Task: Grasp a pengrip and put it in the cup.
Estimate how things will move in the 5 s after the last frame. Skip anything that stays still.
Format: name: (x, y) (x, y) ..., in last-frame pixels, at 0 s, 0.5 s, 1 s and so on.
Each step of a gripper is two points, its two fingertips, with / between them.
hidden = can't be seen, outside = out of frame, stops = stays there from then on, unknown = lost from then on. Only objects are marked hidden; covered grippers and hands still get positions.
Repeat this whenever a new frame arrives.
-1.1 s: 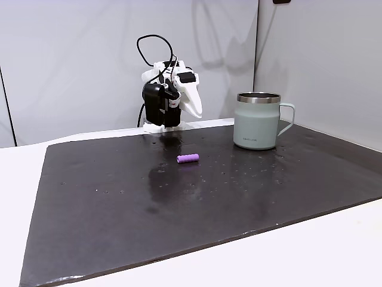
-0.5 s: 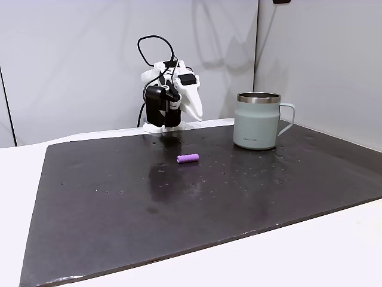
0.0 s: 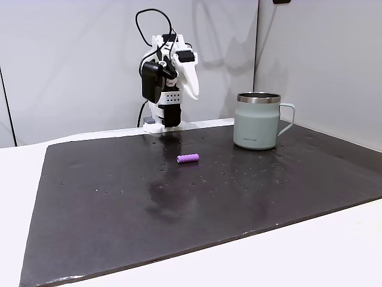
purple pen grip: (188, 158) (188, 158) (188, 158) (188, 158) (188, 158) (188, 158) (188, 158) (185, 147) (186, 101) (194, 67) (198, 47)
white robot gripper: (197, 96)/(196, 100) (180, 78)/(180, 87) (181, 94)/(174, 99) (184, 124)/(174, 123) (188, 147)/(176, 142) (193, 158)/(181, 152) (189, 163)/(181, 158) (183, 150)/(181, 147) (184, 103)/(182, 101) (191, 68)/(189, 68) (208, 48)/(202, 51)

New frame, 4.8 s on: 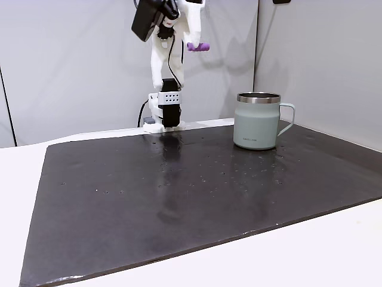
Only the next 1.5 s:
white robot gripper: (196, 47)/(193, 48) (227, 49)/(216, 55) (259, 50)/(238, 62) (278, 51)/(252, 66)

